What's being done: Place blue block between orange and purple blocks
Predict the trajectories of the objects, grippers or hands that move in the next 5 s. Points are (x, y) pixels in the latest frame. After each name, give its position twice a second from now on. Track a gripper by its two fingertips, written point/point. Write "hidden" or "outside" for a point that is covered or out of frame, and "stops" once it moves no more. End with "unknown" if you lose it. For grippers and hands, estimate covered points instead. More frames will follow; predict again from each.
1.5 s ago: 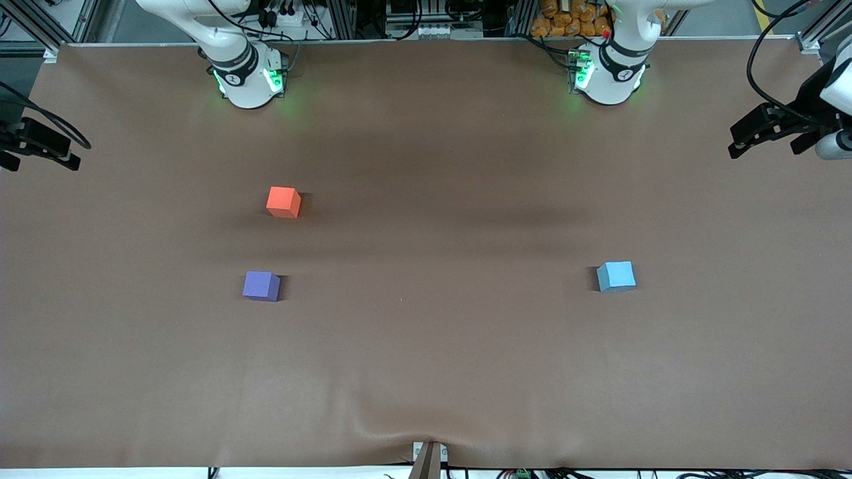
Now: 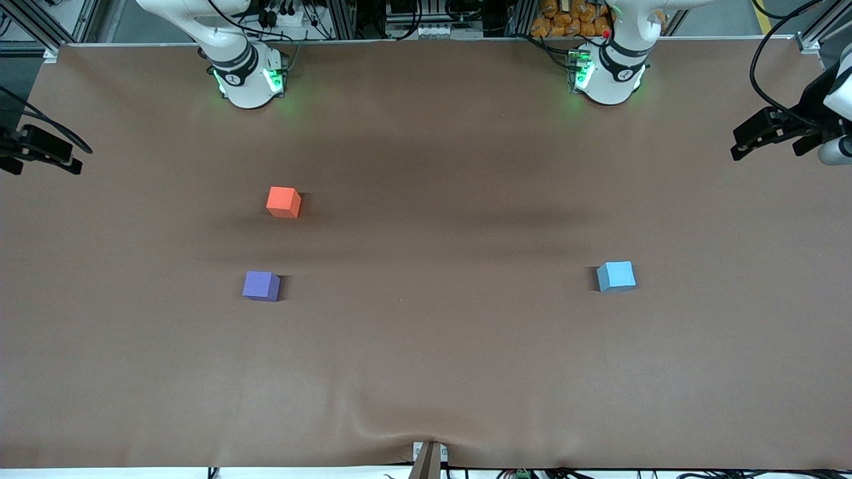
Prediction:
light blue block: (615, 277) (615, 277) (615, 277) (615, 277) (615, 277) (615, 277) (615, 277) (613, 277) (612, 278) (588, 279) (533, 274)
robot's left gripper: (736, 156)/(793, 151) (736, 160)/(793, 154) (724, 175)/(780, 170) (695, 197)/(747, 195) (642, 239)/(685, 239) (619, 251)/(658, 250) (605, 268)/(641, 267) (601, 271)/(636, 271) (601, 273)/(629, 272) (586, 276)/(609, 277) (525, 270)/(547, 273)
robot's right gripper: (23, 169)/(78, 169) (49, 194)/(101, 193) (41, 194)/(94, 193) (30, 193)/(85, 193) (30, 189)/(85, 187) (31, 189)/(86, 187) (44, 196)/(97, 194) stops

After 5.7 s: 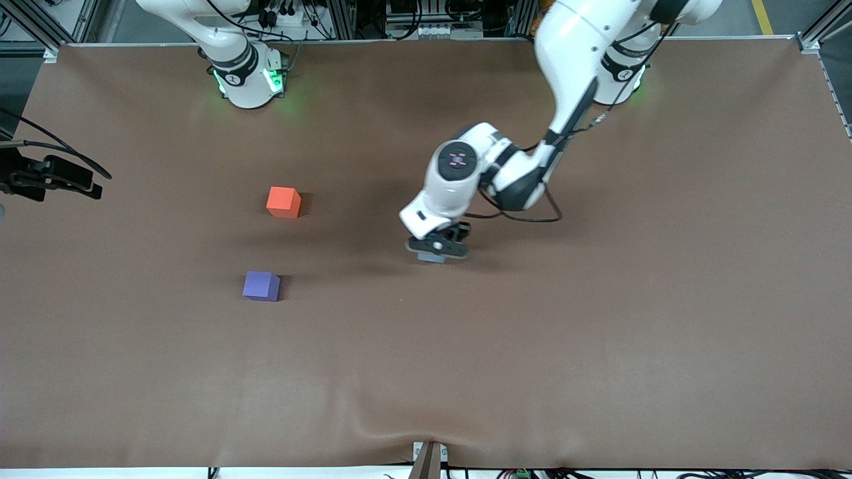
light blue block: (433, 249) (393, 233) (387, 233) (381, 233) (381, 233) (381, 233) (381, 233) (381, 233) (365, 238) (344, 244) (317, 245)
robot's left gripper: (420, 237)/(441, 240) (381, 221)/(401, 222) (366, 223)/(387, 224) (358, 231)/(393, 231) (386, 258)/(430, 253) (494, 279)/(543, 266) (613, 257)/(668, 249) (689, 243)/(748, 235) (716, 218)/(775, 208) (759, 195)/(820, 187) (760, 178)/(819, 171)
robot's right gripper: (45, 196)/(98, 194) (55, 201)/(105, 200) (60, 209)/(109, 207) (176, 268)/(216, 262) (248, 259)/(287, 250) (327, 249)/(364, 248) (356, 234)/(390, 236) (358, 234)/(391, 236) (365, 236)/(386, 237) (334, 244)/(356, 246) (270, 243)/(293, 244)

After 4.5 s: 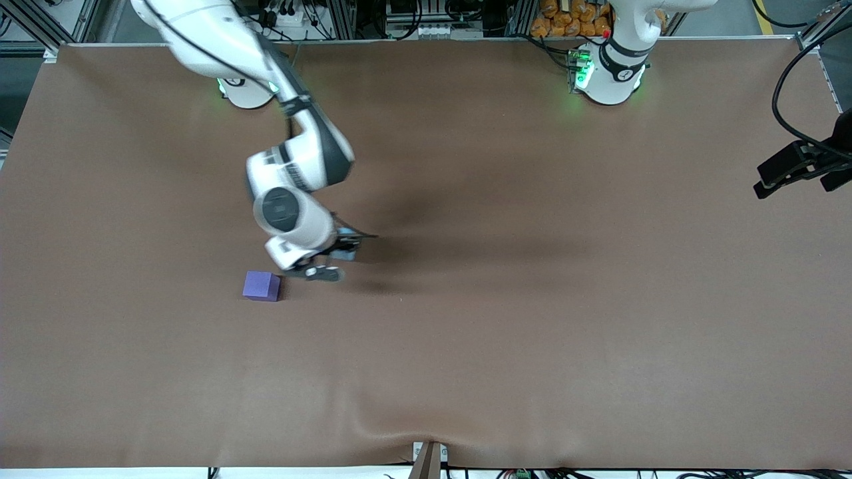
light blue block: (342, 245) (316, 245) (289, 245) (274, 245) stops
robot's left gripper: (760, 194)/(821, 186) (759, 177)/(818, 170) (758, 176)/(815, 169) (756, 175)/(814, 168) (733, 173)/(791, 169) (727, 173)/(785, 169) (728, 173)/(786, 169) stops
robot's right gripper: (328, 245)/(350, 248) (268, 242)/(290, 243) (260, 246)/(282, 246) (258, 248)/(278, 250) (255, 248)/(281, 250) (243, 249)/(276, 252) (165, 252)/(203, 254) (74, 196)/(117, 196) (12, 149)/(65, 151) stops

